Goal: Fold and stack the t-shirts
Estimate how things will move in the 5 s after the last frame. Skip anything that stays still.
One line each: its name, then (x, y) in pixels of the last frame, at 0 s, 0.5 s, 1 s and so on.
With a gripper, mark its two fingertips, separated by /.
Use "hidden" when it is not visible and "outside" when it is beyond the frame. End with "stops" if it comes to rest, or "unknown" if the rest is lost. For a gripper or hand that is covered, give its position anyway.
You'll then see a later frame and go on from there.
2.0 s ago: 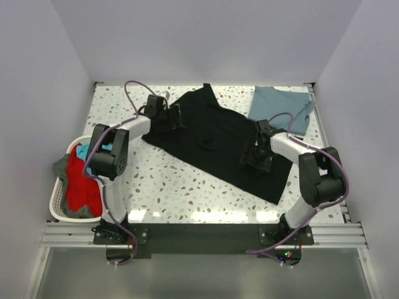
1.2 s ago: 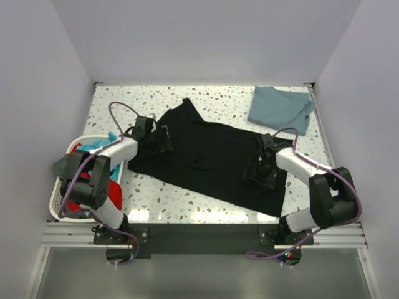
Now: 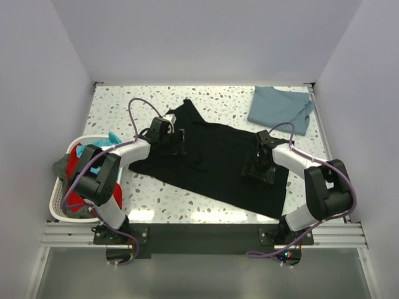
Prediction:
robot's left gripper: (169, 152)/(187, 151) (168, 160)/(186, 160) (174, 114)/(193, 112) (177, 107)/(194, 104) (176, 107)/(192, 104) (176, 110)/(192, 106) (177, 114)/(193, 111) (180, 108)/(192, 105) (183, 106)/(189, 105) (187, 106)/(187, 106) (189, 100)/(189, 100)
robot's right gripper: (244, 181)/(260, 187) (248, 187)/(264, 193) (274, 146)/(292, 155) (290, 142)/(302, 149) (290, 147)/(297, 152) (292, 144)/(299, 148) (296, 146)/(296, 146) stops

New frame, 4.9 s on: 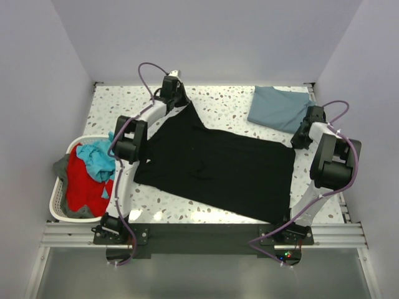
black t-shirt: (216, 169) (216, 169) (216, 170) (216, 176) (215, 179) (215, 179) (215, 179) (215, 179) (213, 167) (213, 161) (213, 161)
robot's left gripper: (189, 100)/(189, 100) (185, 102)/(185, 102) (175, 117)/(175, 117) (164, 136)/(164, 136) (159, 147)/(159, 147) (148, 160)/(160, 152) (154, 159)/(167, 152) (159, 154)/(171, 147) (163, 130)/(175, 125) (163, 110)/(176, 107) (171, 138)/(179, 139)
robot's right gripper: (295, 147)/(295, 147) (295, 145)/(295, 145) (296, 156)/(296, 156) (295, 165)/(295, 165) (294, 170)/(294, 170) (287, 172)/(295, 179) (281, 166)/(293, 175) (262, 166)/(273, 173) (258, 165)/(268, 172) (255, 161)/(265, 168) (257, 151)/(267, 159)

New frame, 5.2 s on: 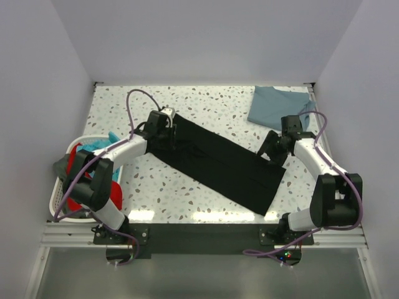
robot's left gripper: (169, 144)/(176, 145) (173, 148)/(180, 148) (176, 147)/(183, 147) (178, 150)/(182, 150) (181, 146)/(181, 146) (178, 151)/(178, 151) (180, 147)/(180, 147) (182, 151)/(183, 152) (177, 152)/(192, 155) (167, 146)/(182, 143) (167, 142)/(182, 138)
robot's right gripper: (257, 155)/(267, 162) (257, 157)/(267, 164) (257, 157)/(267, 164) (257, 157)/(267, 164) (256, 157)/(267, 164) (256, 158)/(267, 166) (256, 160)/(267, 168) (256, 161)/(267, 168) (257, 161)/(267, 168) (252, 157)/(263, 163) (245, 163)/(256, 168)

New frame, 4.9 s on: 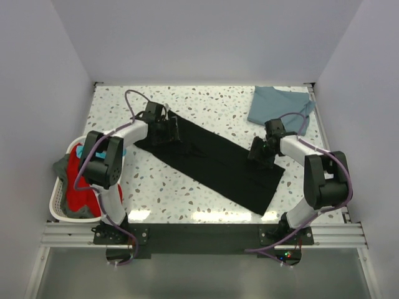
black t-shirt: (213, 161) (210, 159) (210, 162) (209, 161) (203, 156) (195, 151) stops
robot's left gripper: (167, 144)/(181, 141) (169, 130)/(184, 128) (180, 125)/(196, 126) (173, 133)/(190, 132) (175, 125)/(192, 125) (186, 114)/(201, 117) (189, 100)/(205, 104) (169, 146)/(186, 149) (157, 173)/(175, 174) (156, 183)/(172, 184) (160, 200)/(171, 201)
robot's right gripper: (246, 163)/(257, 168) (233, 174)/(245, 178) (230, 177)/(242, 180) (228, 183)/(240, 185) (212, 184)/(224, 186) (193, 185)/(204, 186) (201, 175)/(213, 175) (219, 199)/(232, 199) (217, 206)/(228, 204) (218, 207)/(226, 206) (220, 210)/(224, 209)

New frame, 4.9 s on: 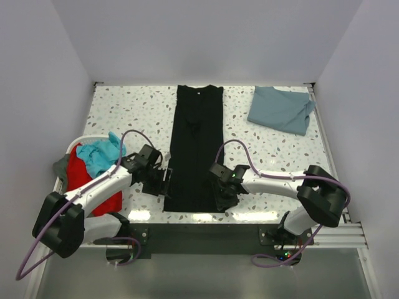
black t-shirt: (196, 151) (196, 151) (196, 151) (196, 151) (197, 151) (198, 151) (198, 149) (198, 142) (198, 135) (198, 129) (198, 126)
robot's left gripper: (159, 195)/(172, 196) (160, 209)/(171, 209) (160, 207)/(170, 206) (161, 207)/(168, 207) (164, 209)/(169, 208) (170, 209)/(170, 209) (171, 197)/(171, 197) (173, 182)/(173, 182) (174, 161)/(174, 161) (173, 138)/(173, 138) (175, 128)/(175, 128)
robot's right gripper: (220, 209)/(225, 209) (220, 211)/(222, 210) (220, 211)/(222, 210) (220, 211)/(222, 210) (222, 211)/(225, 210) (223, 211)/(226, 210) (224, 207)/(224, 207) (224, 187)/(224, 187) (225, 165)/(225, 165) (221, 143)/(221, 143) (222, 134)/(222, 134)

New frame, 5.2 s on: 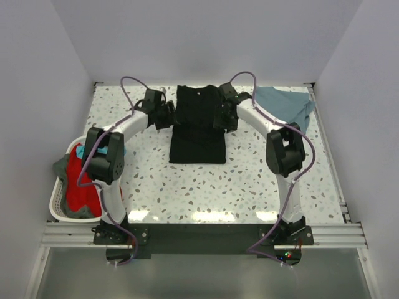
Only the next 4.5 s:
robot's left gripper: (169, 126)/(180, 123) (163, 124)/(176, 120) (159, 153)/(171, 150) (159, 158)/(170, 155) (160, 158)/(170, 156) (163, 159)/(172, 158) (167, 160)/(174, 159) (170, 159)/(175, 159) (174, 159)/(175, 159) (176, 142)/(176, 142)
robot's right gripper: (217, 130)/(227, 131) (218, 120)/(234, 124) (220, 155)/(231, 157) (219, 157)/(228, 159) (220, 160)/(225, 161) (220, 161)/(224, 161) (220, 161)/(223, 161) (220, 161)/(223, 161) (221, 161)/(222, 161) (227, 146)/(228, 146)

